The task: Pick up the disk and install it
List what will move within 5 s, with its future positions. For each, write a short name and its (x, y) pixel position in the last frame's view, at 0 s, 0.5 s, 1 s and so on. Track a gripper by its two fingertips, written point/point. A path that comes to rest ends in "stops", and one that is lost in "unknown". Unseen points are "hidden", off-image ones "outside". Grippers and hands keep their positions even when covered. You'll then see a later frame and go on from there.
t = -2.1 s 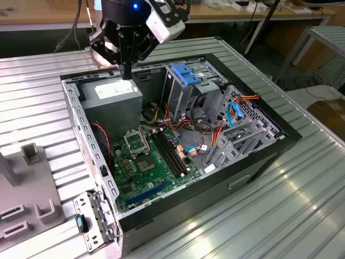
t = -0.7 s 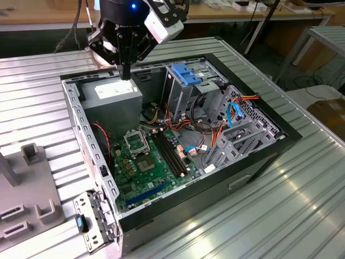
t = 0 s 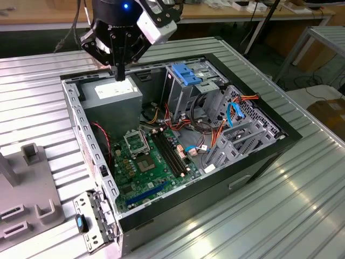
gripper: (119, 79)/(119, 79) (110, 80)/(110, 80) (98, 82)/(98, 82) (89, 83)/(89, 83) (81, 84)/(80, 84) (70, 86)/(70, 86) (59, 87)/(59, 87) (50, 88)/(50, 88) (38, 90)/(38, 90) (24, 91)/(24, 91) (13, 93)/(13, 93)

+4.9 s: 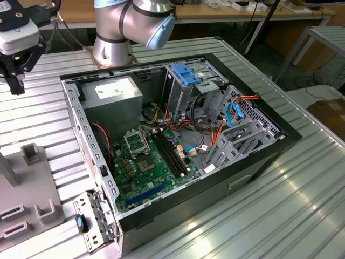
gripper: (16, 92)/(15, 92) (5, 94)/(4, 94) outside outside outside outside outside outside outside outside outside

